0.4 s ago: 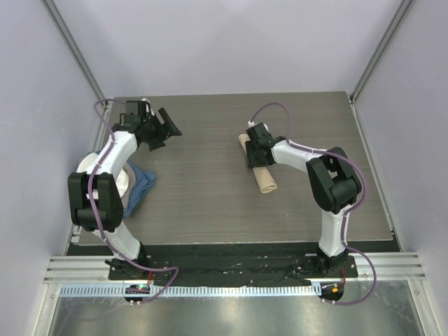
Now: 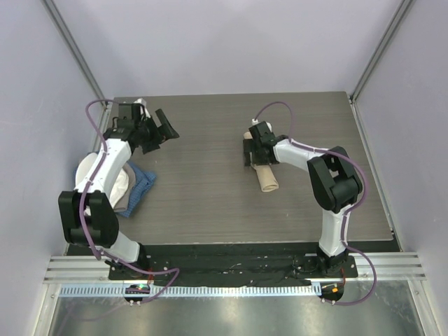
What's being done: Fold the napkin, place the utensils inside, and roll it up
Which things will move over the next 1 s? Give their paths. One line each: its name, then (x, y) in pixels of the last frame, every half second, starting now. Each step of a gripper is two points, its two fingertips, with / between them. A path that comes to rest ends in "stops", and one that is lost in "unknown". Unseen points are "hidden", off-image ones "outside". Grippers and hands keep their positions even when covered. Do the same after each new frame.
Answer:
robot's left gripper: (160, 146)/(178, 135) (149, 141)/(170, 131) (136, 153)/(159, 147)
robot's right gripper: (249, 164)/(268, 162) (261, 138)/(284, 139) (281, 150)/(305, 151)

